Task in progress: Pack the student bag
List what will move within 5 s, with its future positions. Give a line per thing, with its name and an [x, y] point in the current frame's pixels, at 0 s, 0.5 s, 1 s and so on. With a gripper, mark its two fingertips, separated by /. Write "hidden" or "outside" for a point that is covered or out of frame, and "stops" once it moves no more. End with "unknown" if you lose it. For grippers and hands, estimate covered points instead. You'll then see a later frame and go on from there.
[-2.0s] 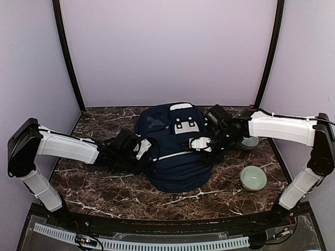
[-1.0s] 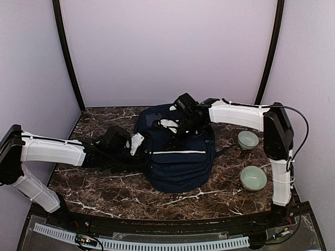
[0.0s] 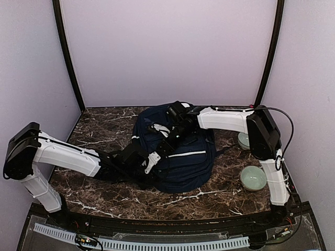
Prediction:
navy blue backpack: [175, 146] [175, 146] [175, 146] [175, 144] [173, 140] [173, 140] [173, 140] [173, 140] [176, 136] stops
robot's left gripper: [157, 178]/[158, 178] [167, 175]/[170, 179] [153, 162]/[157, 171] [153, 165]/[158, 173] [173, 167]/[177, 173] [172, 149]/[175, 158] [172, 153]/[174, 162] [176, 158]/[177, 162] [182, 151]/[183, 152] [186, 146]/[186, 146] [186, 146]/[187, 146]
robot's right gripper: [157, 155]/[159, 152] [167, 147]/[170, 144] [201, 152]/[204, 147] [205, 152]/[209, 148] [208, 136]/[213, 132] [219, 138]/[224, 133] [217, 147]/[221, 142] [218, 143]/[222, 139] [213, 134]/[216, 131] [196, 147]/[199, 144] [192, 147]/[194, 146]

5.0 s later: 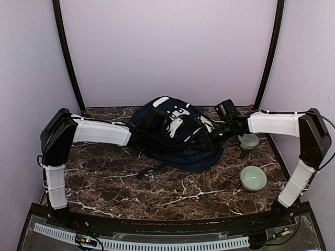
navy blue backpack: [177, 134] [177, 134] [177, 134] [176, 134] [176, 134] [175, 135] [171, 142] [168, 146] stops
robot's left gripper: [186, 146]/[187, 146] [186, 146]/[187, 147] [186, 146]/[187, 147] [185, 147]/[186, 148] [185, 147]/[186, 147] [183, 144]/[184, 144] [149, 152]/[152, 157] [158, 146]/[164, 155] [172, 153]/[177, 161] [175, 156]/[176, 158] [176, 158]/[177, 159]
robot's right gripper: [192, 147]/[195, 146] [194, 146]/[194, 146] [189, 148]/[193, 146] [191, 146]/[192, 146] [199, 142]/[200, 142] [212, 134]/[213, 134] [191, 154]/[192, 153] [189, 162]/[189, 162] [188, 162]/[189, 162] [193, 159]/[193, 159] [202, 148]/[202, 148]

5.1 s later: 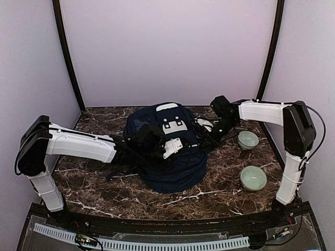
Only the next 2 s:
robot's left gripper: [176, 158]/[177, 159] [175, 157]/[177, 161] [162, 133]/[169, 143] [126, 94]/[147, 105] [98, 97]/[121, 100]
robot's right gripper: [201, 146]/[201, 146] [201, 142]/[202, 141] [209, 125]/[214, 119] [236, 88]/[253, 86] [240, 87]/[257, 87]

